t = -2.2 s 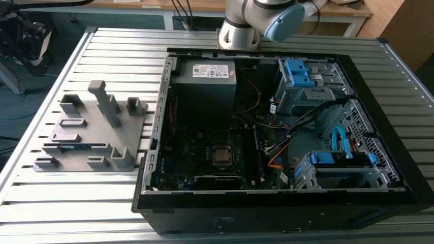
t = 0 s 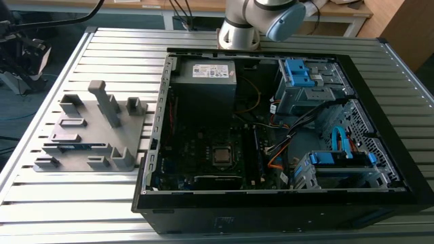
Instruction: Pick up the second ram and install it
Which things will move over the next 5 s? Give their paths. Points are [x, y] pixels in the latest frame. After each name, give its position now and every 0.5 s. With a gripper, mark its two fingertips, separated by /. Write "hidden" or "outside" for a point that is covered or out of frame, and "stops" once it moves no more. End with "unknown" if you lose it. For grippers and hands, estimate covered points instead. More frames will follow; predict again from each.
gripper: [41, 87]/[41, 87] [42, 90]/[42, 90] [42, 92]/[42, 92] [42, 93]/[42, 93] [42, 95]/[42, 95] [42, 97]/[42, 97] [42, 99]/[42, 99] [42, 101]/[42, 101] [42, 103]/[42, 103] [42, 105]/[42, 105] [42, 107]/[42, 107]

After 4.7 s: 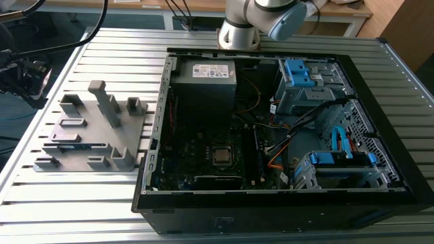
gripper: [42, 106]/[42, 106] [42, 107]/[42, 107] [42, 109]/[42, 109] [43, 111]/[42, 111] [43, 114]/[43, 114] [47, 117]/[47, 117] [51, 119]/[50, 119] [53, 121]/[53, 121] [55, 122]/[55, 122] stops

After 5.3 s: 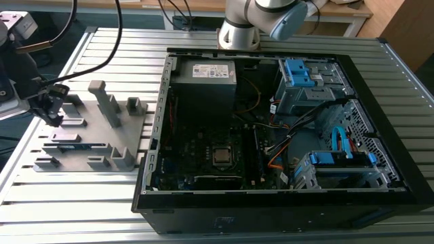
gripper: [58, 123]/[57, 123] [58, 124]/[58, 124] [59, 125]/[59, 125] [60, 125]/[60, 125] [61, 126]/[61, 126] [61, 127]/[61, 127] [62, 127]/[62, 127] [63, 128]/[63, 128] [63, 129]/[63, 129] stops

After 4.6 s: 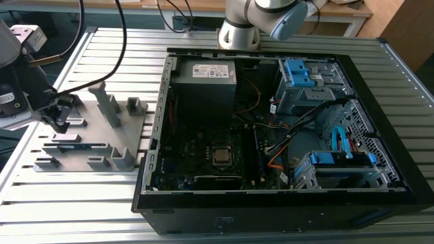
gripper: [64, 130]/[64, 130] [65, 131]/[65, 131] [67, 133]/[67, 133] [68, 134]/[68, 134] stops

